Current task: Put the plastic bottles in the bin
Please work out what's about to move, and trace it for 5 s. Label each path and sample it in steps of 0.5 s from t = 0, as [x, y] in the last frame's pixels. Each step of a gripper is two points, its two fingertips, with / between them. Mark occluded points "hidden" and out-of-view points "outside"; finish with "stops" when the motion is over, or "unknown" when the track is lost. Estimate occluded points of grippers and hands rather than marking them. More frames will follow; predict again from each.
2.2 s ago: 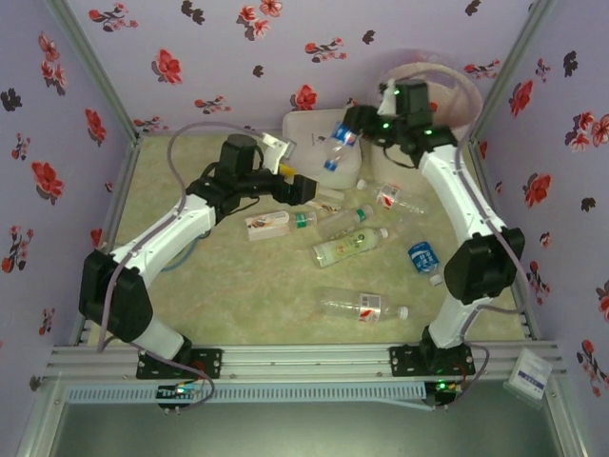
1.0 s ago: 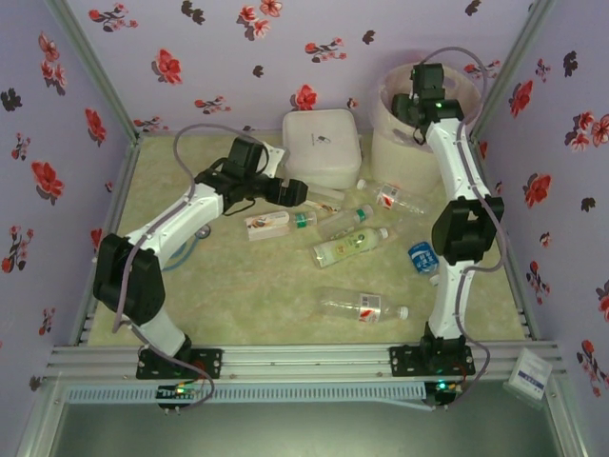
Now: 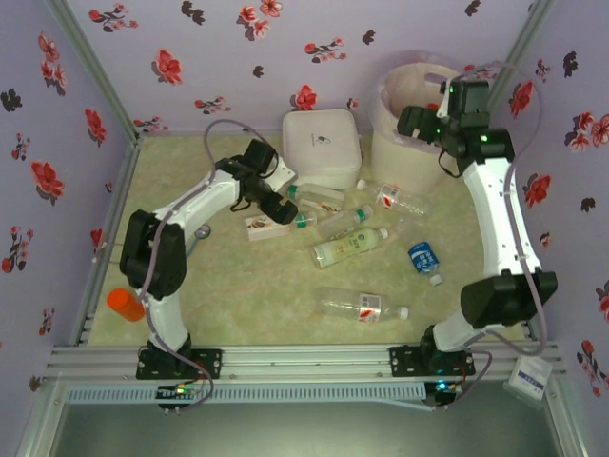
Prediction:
square bottle with white label and green neck: [279, 224] [279, 224] [278, 219] [281, 197] [309, 190] [332, 181] [390, 138] [440, 110] hidden hidden [417, 123]
robot's left gripper: [267, 194]/[291, 212] [262, 209]/[283, 229] [264, 219]/[274, 230] [272, 194]/[285, 202] [297, 193]/[309, 197] [304, 190]/[322, 198] [304, 187]/[328, 197] [307, 185]/[330, 195] [308, 197]/[331, 204] [315, 207]/[340, 223] [324, 224]/[345, 245]
robot's right gripper: [400, 132]/[435, 139] [394, 171]/[427, 182] [387, 170]/[416, 184] [347, 161]/[369, 170] [315, 169]/[334, 175] [319, 172]/[327, 175] [391, 115]/[405, 114] [429, 80]/[446, 75] [418, 100]/[432, 94] [406, 119]/[438, 109] [405, 110]/[442, 107]

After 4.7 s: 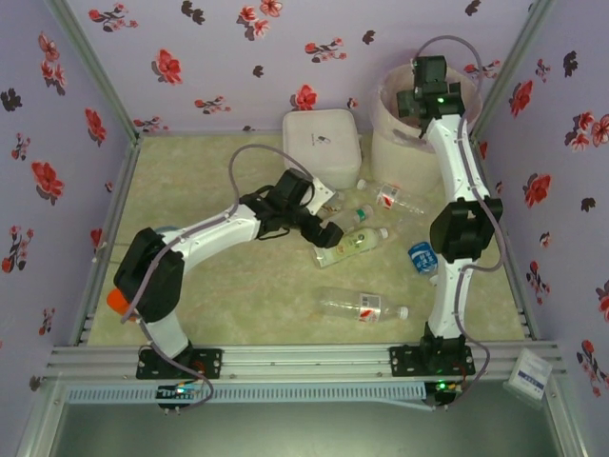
bottle with pale green label: [348, 247] [348, 247] [348, 247] [348, 236] [345, 203] [343, 192] hidden hidden hidden hidden [448, 114]
robot's left gripper: [318, 215]/[342, 233] [325, 228]/[344, 252] [324, 238]/[341, 263] [325, 248]/[333, 262] [316, 210]/[327, 220] [322, 205]/[333, 215] [322, 194]/[340, 210] [310, 187]/[334, 205] [309, 187]/[333, 205] [308, 189]/[332, 207] [305, 194]/[329, 211]
robot's right gripper: [405, 113]/[441, 104] [407, 106]/[445, 107] [403, 140]/[440, 148] [398, 184]/[429, 199] [375, 173]/[395, 190] [348, 175]/[366, 186] [358, 168]/[368, 173] [439, 84]/[458, 85] [437, 102]/[455, 100] [436, 109]/[451, 108] [426, 105]/[456, 107]

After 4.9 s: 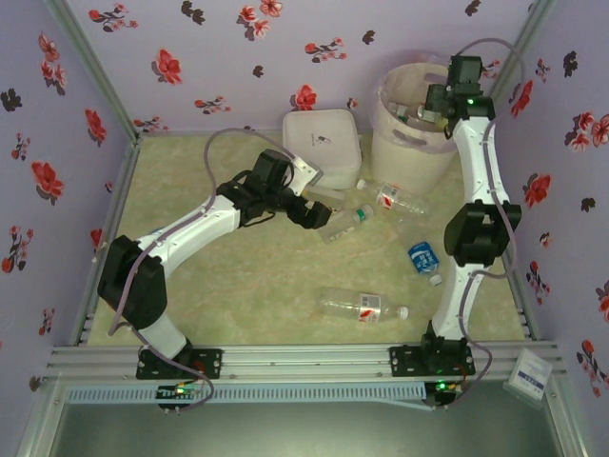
bottle with pale green label: [447, 114] [452, 112] [458, 109] [459, 109] [459, 109] [459, 109] [459, 109] [459, 109] [459, 109] [459, 109] hidden
clear bottle with green neck: [344, 223] [344, 223] [344, 223] [345, 223] [346, 223] [347, 219] [343, 197] [336, 198] [350, 178] [400, 130] [433, 106]
robot's left gripper: [306, 193]/[330, 210] [303, 198]/[327, 215] [305, 205]/[329, 224] [315, 212]/[340, 228] [320, 225]/[337, 241] [324, 228]/[336, 240] [317, 209]/[331, 220] [310, 216]/[324, 226] [306, 208]/[331, 225] stops
robot's right gripper: [429, 108]/[456, 109] [417, 101]/[452, 106] [411, 92]/[446, 100] [397, 147]/[429, 156] [402, 173]/[432, 186] [395, 184]/[420, 201] [363, 181]/[384, 195] [329, 186]/[348, 197] [340, 180]/[350, 185] [426, 87]/[441, 90] [420, 77]/[435, 77]

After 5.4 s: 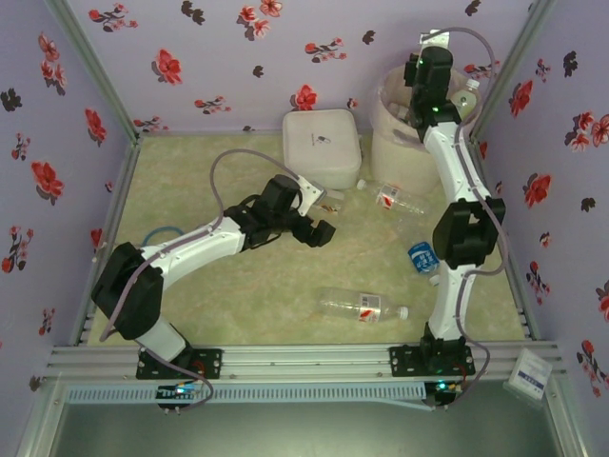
square bottle with white label and green neck: [317, 197] [317, 197] [317, 197] [317, 197] [316, 197] [316, 195] [308, 195] [302, 202] [313, 215] [324, 220] [332, 211]
robot's left gripper: [306, 208]/[333, 226] [304, 208]/[330, 225] [302, 197]/[333, 208] [294, 206]/[324, 196] [296, 207]/[318, 187] [301, 205]/[314, 186] [298, 202]/[308, 192] [276, 200]/[288, 193] [298, 209]/[308, 213] [312, 208]/[319, 214] [313, 204]/[322, 212]
robot's right gripper: [412, 65]/[427, 64] [391, 80]/[423, 76] [399, 78]/[438, 76] [395, 111]/[433, 114] [391, 158]/[426, 165] [391, 178]/[425, 186] [391, 181]/[424, 191] [362, 190]/[393, 192] [331, 195]/[351, 196] [309, 199]/[321, 202] [311, 195]/[316, 196]

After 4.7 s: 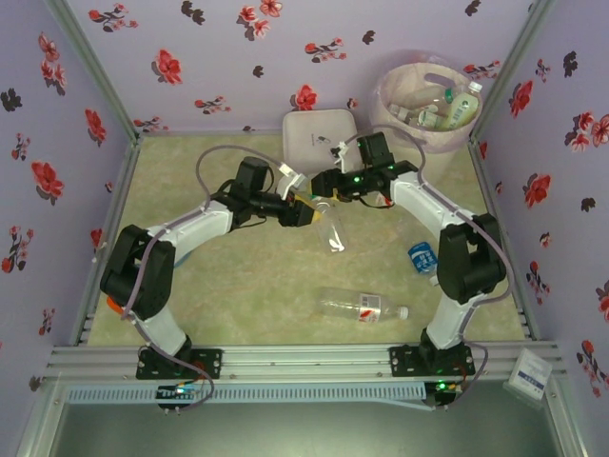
square bottle with white label and green neck: [327, 220] [335, 206] [418, 101] [422, 74] [413, 96] [405, 106] stops
large clear bottle with red and white label: [361, 306] [361, 306] [361, 306] [361, 306] [361, 306] [361, 306] [361, 306] [361, 306] [359, 295] [353, 244] [348, 192]
robot's left gripper: [314, 207]/[320, 213] [308, 199]/[324, 211] [291, 187]/[314, 195] [276, 195]/[305, 203] [275, 201]/[302, 212] [280, 200]/[305, 214] [292, 212]/[312, 236] [326, 257]/[333, 290] [338, 282]/[341, 314] [339, 289]/[341, 306] [319, 212]/[331, 223]
robot's right gripper: [309, 199]/[318, 203] [320, 183]/[326, 185] [408, 79]/[419, 80] [418, 41]/[430, 43] [401, 79]/[420, 84] [416, 76]/[439, 83] [408, 109]/[420, 112] [413, 109]/[441, 116] [411, 149]/[444, 157] [415, 161]/[449, 169] [401, 169]/[421, 179]

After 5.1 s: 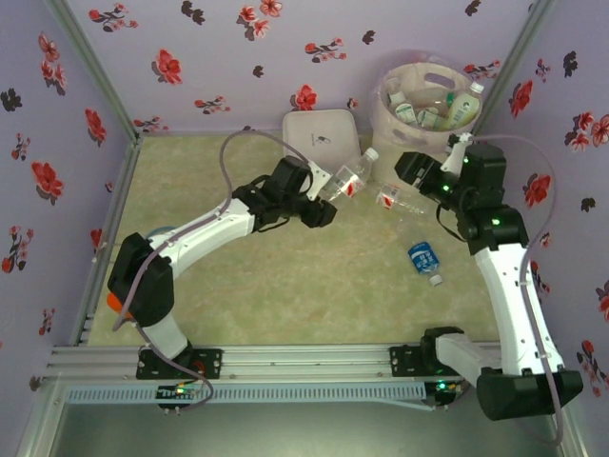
large clear bottle with red and white label: [346, 182] [373, 151] [400, 120] [421, 95] [420, 92] [419, 89] stops
robot's left gripper: [321, 201]/[334, 210] [334, 195]/[347, 202] [330, 191]/[354, 204] [310, 187]/[339, 200] [307, 189]/[336, 199] [304, 192]/[333, 202] [305, 193]/[333, 203] [304, 194]/[333, 203] [303, 198]/[331, 207] [301, 197]/[330, 205] [284, 193]/[314, 198]
robot's right gripper: [391, 172]/[409, 181] [350, 173]/[371, 182] [355, 167]/[363, 170] [430, 67]/[446, 68] [417, 71]/[430, 68] [409, 89]/[425, 85] [395, 104]/[426, 105] [407, 93]/[427, 96] [410, 102]/[426, 106] [420, 106]/[450, 110] [392, 210]/[425, 208]

